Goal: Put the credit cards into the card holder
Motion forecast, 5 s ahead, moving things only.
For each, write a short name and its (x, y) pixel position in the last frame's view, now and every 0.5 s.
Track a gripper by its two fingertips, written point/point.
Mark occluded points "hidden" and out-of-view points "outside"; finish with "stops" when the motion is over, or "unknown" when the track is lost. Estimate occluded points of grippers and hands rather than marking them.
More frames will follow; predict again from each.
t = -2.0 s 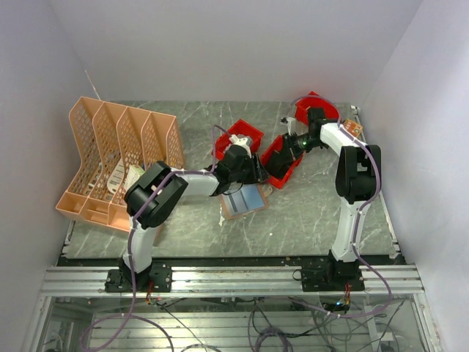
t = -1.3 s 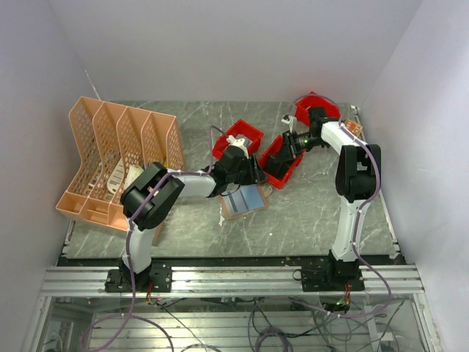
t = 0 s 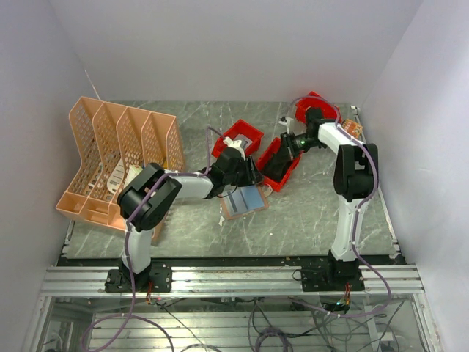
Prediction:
black credit card: (276, 165) (276, 166) (277, 165) (278, 164) (282, 159) (285, 154) (281, 152) (272, 170) (269, 178) (265, 181) (259, 181)
robot's left gripper: (256, 180)/(264, 179) (256, 180)/(263, 179) (256, 180)/(263, 179) (255, 176)/(262, 175) (240, 174)/(252, 173) (238, 161)/(245, 158) (251, 157)/(255, 152) (246, 163)/(256, 170) (256, 178)/(260, 185) (266, 192)/(266, 192) (260, 195)/(260, 195)
robot's right gripper: (272, 163)/(273, 163) (273, 161)/(274, 160) (276, 161)/(277, 160) (283, 156)/(283, 156) (299, 140)/(299, 140) (294, 148)/(294, 149) (291, 141)/(290, 142) (274, 164)/(274, 164) (267, 175)/(267, 174) (266, 175)/(266, 174) (281, 164)/(280, 151)

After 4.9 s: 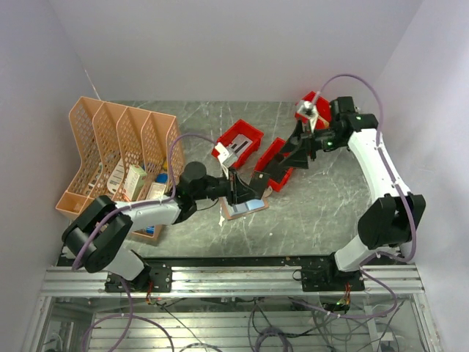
black credit card: (259, 183) (259, 175) (260, 173) (259, 177) (259, 189) (262, 187) (267, 173) (274, 168) (278, 158) (271, 168) (261, 183)
red bin with black cards: (276, 164) (276, 164) (276, 164) (276, 164) (276, 164) (276, 164) (276, 164) (279, 161) (289, 150) (291, 147) (292, 147)
robot's left gripper: (260, 196)/(260, 196) (264, 187)/(264, 187) (265, 186)/(265, 186) (250, 188)/(254, 192) (232, 200)/(235, 200) (237, 198)/(239, 198) (237, 199)/(239, 199) (236, 200)/(238, 200) (237, 201)/(239, 201) (234, 202)/(234, 202) (232, 202)/(232, 202)
robot's right gripper: (278, 165)/(278, 152) (270, 174)/(267, 167) (264, 168)/(264, 167) (263, 173)/(263, 172) (261, 183)/(262, 183) (266, 180)/(266, 180) (269, 165)/(270, 165) (275, 162)/(276, 161) (282, 151)/(283, 151) (260, 176)/(261, 176) (257, 188)/(257, 188)

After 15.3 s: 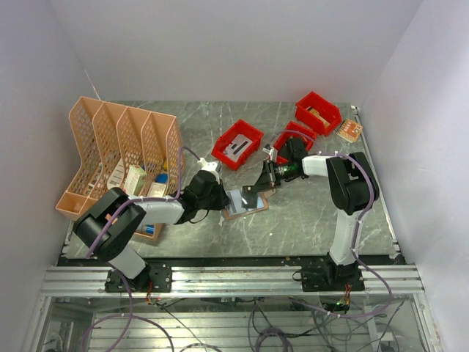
black credit card: (250, 197) (248, 195) (247, 199) (246, 199) (245, 199) (244, 199) hidden hidden hidden hidden (233, 199)
robot's left gripper: (229, 201)/(229, 201) (230, 201)/(230, 201) (229, 201)/(230, 201) (226, 202)/(230, 202) (228, 202)/(231, 202) (227, 199)/(231, 199) (253, 199)/(255, 199) (260, 201)/(262, 201) (251, 200)/(255, 199) (243, 198)/(250, 197) (234, 193)/(242, 193)

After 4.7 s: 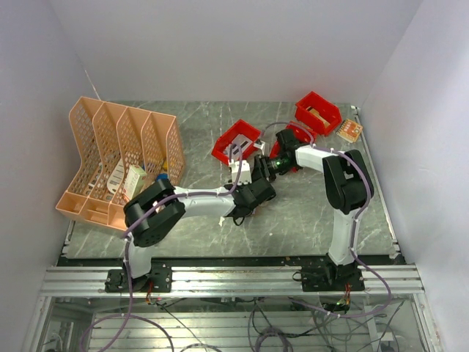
robot's left gripper: (240, 198)/(247, 196) (226, 193)/(236, 194) (219, 199)/(220, 199) (224, 200)/(224, 200) (228, 202)/(229, 202) (224, 202)/(232, 201) (229, 206)/(235, 205) (231, 207)/(237, 206) (227, 206)/(235, 205) (223, 182)/(237, 183) (220, 178)/(235, 179)
robot's right gripper: (246, 187)/(250, 187) (249, 188)/(250, 188) (246, 196)/(246, 196) (243, 196)/(244, 196) (243, 194)/(243, 194) (246, 192)/(249, 190) (244, 195)/(248, 194) (242, 194)/(245, 194) (244, 193)/(246, 192) (275, 149)/(278, 146) (320, 116)/(320, 116)

